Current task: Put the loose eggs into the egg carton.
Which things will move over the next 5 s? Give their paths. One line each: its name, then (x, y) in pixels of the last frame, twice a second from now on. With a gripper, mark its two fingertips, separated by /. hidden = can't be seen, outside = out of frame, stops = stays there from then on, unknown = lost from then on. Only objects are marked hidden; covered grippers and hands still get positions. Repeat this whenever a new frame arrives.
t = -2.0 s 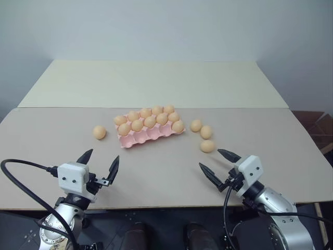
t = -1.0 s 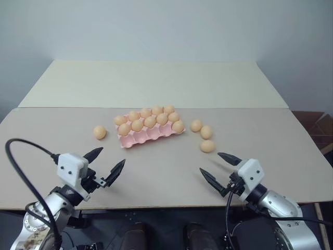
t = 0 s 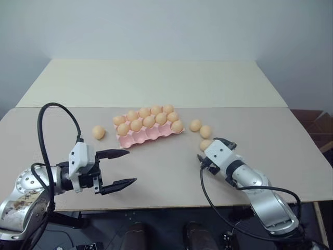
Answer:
brown egg: (207, 146) (207, 145) (193, 131) (156, 118) (160, 122) (160, 125) (160, 129) stops
left gripper: (130, 152)/(137, 179) (129, 152)/(136, 179) (97, 156)/(111, 176) (95, 149)/(110, 170) (104, 142)/(118, 165) (105, 141)/(119, 163) (103, 141)/(119, 162) (99, 146)/(118, 162) (109, 143)/(127, 160) (124, 136)/(139, 158) (126, 141)/(139, 163)
right gripper: (197, 154)/(213, 139) (199, 148)/(212, 137) (187, 133)/(197, 127) (150, 117)/(162, 112) (153, 123)/(165, 118) (150, 122)/(165, 116) (147, 119)/(167, 108) (178, 136)/(199, 124) (189, 159)/(210, 147) (186, 149)/(205, 138) (190, 143)/(208, 135)

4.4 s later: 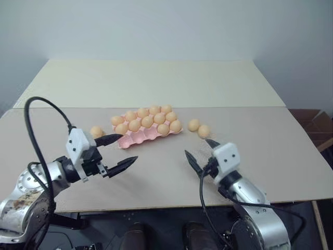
brown egg: (204, 131) hidden hidden hidden (201, 123) (168, 127) (148, 128) (148, 130) stops
left gripper: (123, 135)/(138, 157) (125, 140)/(139, 162) (127, 145)/(140, 168) (122, 148)/(135, 171) (105, 151)/(120, 172) (97, 152)/(111, 173) (93, 151)/(108, 171) (96, 150)/(112, 169) (100, 148)/(116, 167) (113, 150)/(127, 172) (123, 148)/(136, 170)
right gripper: (185, 150)/(205, 139) (189, 144)/(207, 136) (194, 138)/(210, 133) (200, 131)/(214, 128) (195, 124)/(208, 121) (164, 129)/(176, 124) (146, 132)/(158, 125) (158, 135)/(171, 128) (170, 137)/(184, 130) (181, 150)/(196, 142) (185, 146)/(200, 139)

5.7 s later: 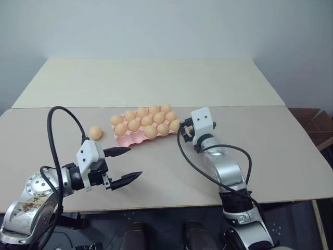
brown egg: (191, 128) (191, 127) (193, 125) (172, 123) (133, 132) (132, 135) (134, 137) (135, 137) (136, 137) (136, 137) (138, 136)
left gripper: (131, 149)/(143, 172) (131, 147)/(143, 170) (128, 148)/(140, 171) (100, 156)/(115, 176) (86, 156)/(102, 175) (90, 153)/(106, 171) (93, 151)/(109, 168) (87, 147)/(106, 162) (71, 140)/(95, 148) (70, 143)/(97, 148) (78, 132)/(102, 136)
right gripper: (181, 126)/(204, 122) (183, 126)/(201, 122) (186, 126)/(200, 122) (168, 119)/(178, 116) (130, 133)/(141, 128) (127, 128)/(140, 121) (127, 120)/(142, 110) (137, 126)/(152, 113) (155, 146)/(167, 129) (163, 156)/(172, 137) (152, 153)/(161, 132)

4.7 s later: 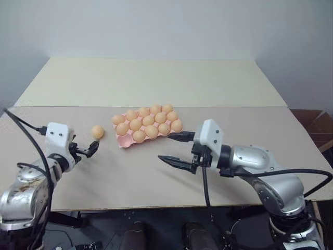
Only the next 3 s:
brown egg: (97, 132) (96, 132) (95, 133) (109, 133) (121, 134) (123, 136) (123, 139)
left gripper: (73, 135)/(99, 140) (81, 130)/(105, 133) (85, 132)/(103, 134) (101, 131)/(117, 134) (113, 133)/(128, 136) (112, 133)/(129, 137) (108, 132)/(130, 137)
right gripper: (158, 156)/(167, 136) (148, 151)/(158, 130) (148, 148)/(158, 127) (157, 147)/(166, 126) (162, 147)/(172, 125) stops

